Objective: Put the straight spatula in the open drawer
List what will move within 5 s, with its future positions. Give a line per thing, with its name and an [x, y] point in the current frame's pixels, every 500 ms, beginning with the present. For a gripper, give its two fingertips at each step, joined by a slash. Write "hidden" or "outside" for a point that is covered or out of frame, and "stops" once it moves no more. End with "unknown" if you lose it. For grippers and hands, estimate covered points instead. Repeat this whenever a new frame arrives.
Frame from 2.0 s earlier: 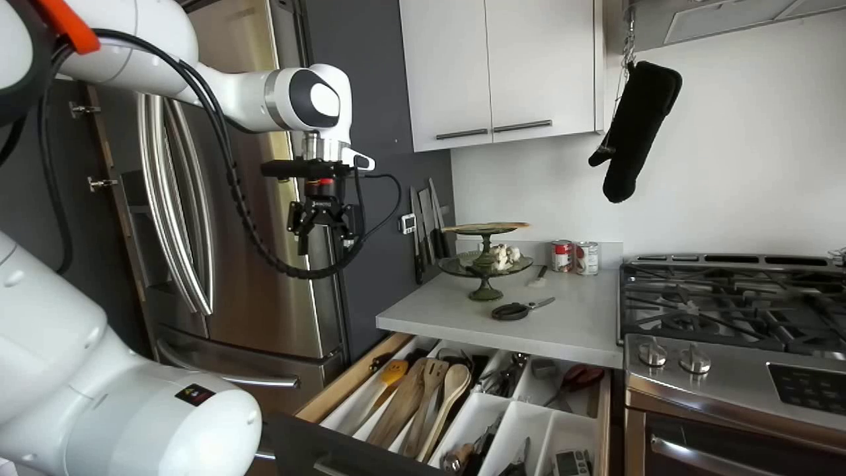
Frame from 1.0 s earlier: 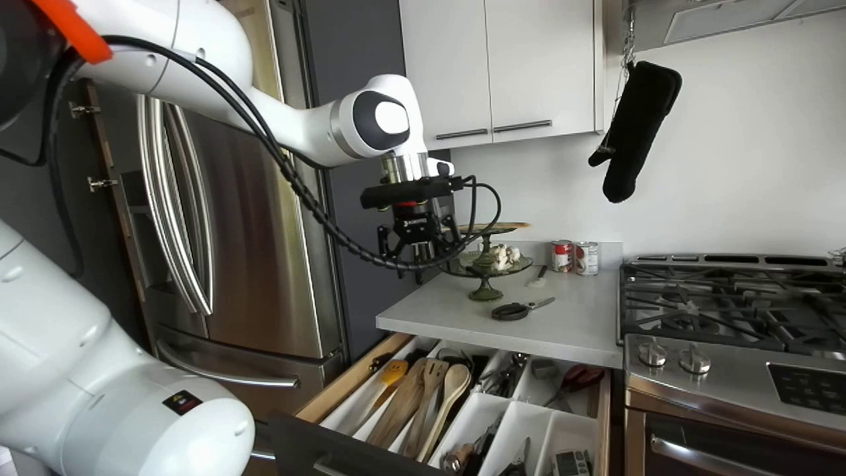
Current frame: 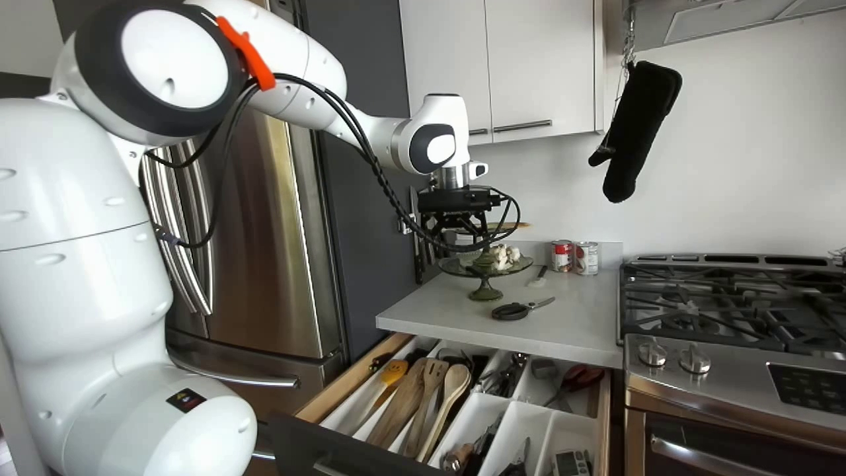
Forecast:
black-handled straight spatula: [464, 266] [464, 266] [464, 266] [464, 266] [464, 266] [464, 266] [464, 266] [464, 266] [464, 266] [462, 262] [448, 258]
gripper: [476, 250]/[440, 251] [478, 249]/[442, 250] [483, 245]/[449, 249] [491, 253]/[459, 259] [492, 258]/[463, 265] [491, 262]/[462, 268] [489, 267]/[468, 271] [486, 271]/[474, 273] [485, 272]/[475, 274] [483, 266]/[472, 268] [466, 261]/[456, 262]

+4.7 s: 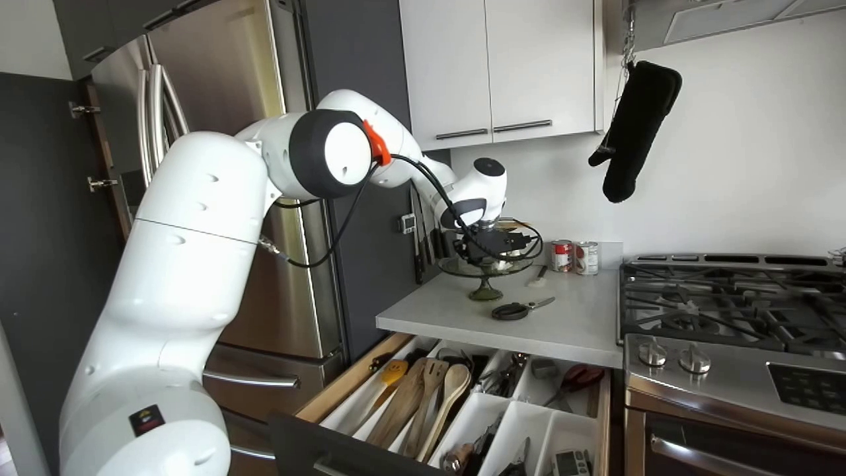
black-handled straight spatula: [461, 260] [442, 261] [429, 281] [424, 307] hidden hidden hidden hidden hidden hidden hidden
gripper: [481, 260]/[471, 263] [455, 264]/[445, 265] [442, 292]/[431, 292] [432, 330]/[419, 328] [436, 360]/[421, 358] [435, 359]/[421, 357] [438, 390]/[423, 387] [470, 412]/[454, 407] [468, 425]/[453, 419] [462, 437]/[448, 430] [460, 454]/[445, 447]

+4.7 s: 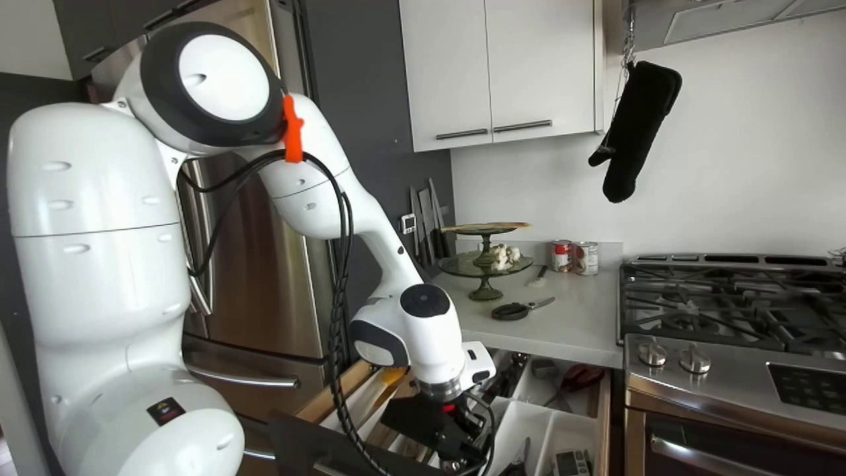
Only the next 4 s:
gripper: [462, 445]/[447, 438] [461, 457]/[446, 450] [479, 457]/[443, 442] [497, 436]/[454, 423] [502, 408]/[458, 398] [510, 348]/[466, 336] [510, 284]/[469, 275] stops

